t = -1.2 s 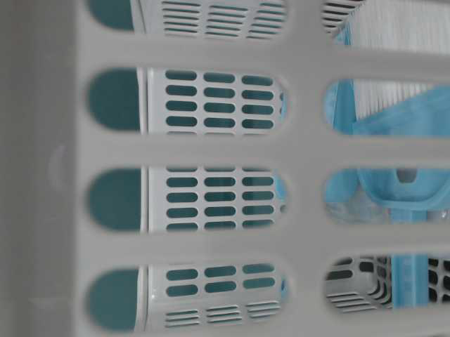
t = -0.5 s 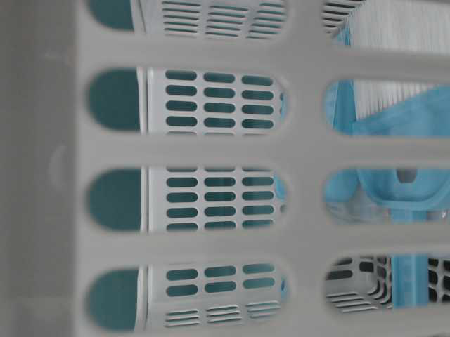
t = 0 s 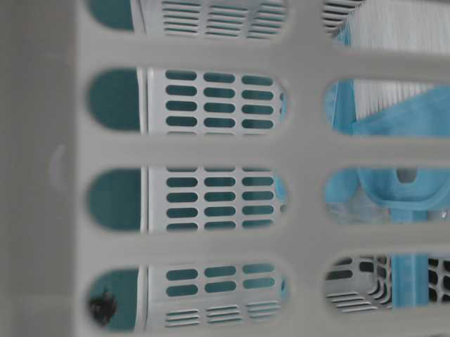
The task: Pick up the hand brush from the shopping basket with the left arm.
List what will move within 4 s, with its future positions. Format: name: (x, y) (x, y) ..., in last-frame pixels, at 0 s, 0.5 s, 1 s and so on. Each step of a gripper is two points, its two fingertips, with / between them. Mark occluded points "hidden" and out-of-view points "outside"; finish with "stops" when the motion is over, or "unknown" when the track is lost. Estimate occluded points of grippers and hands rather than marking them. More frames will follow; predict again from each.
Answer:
black robot gripper: (114, 309)/(110, 297) (234, 308)/(223, 270) (411, 298)/(382, 249) (449, 296)/(448, 270) (449, 289)/(449, 275) outside outside outside outside

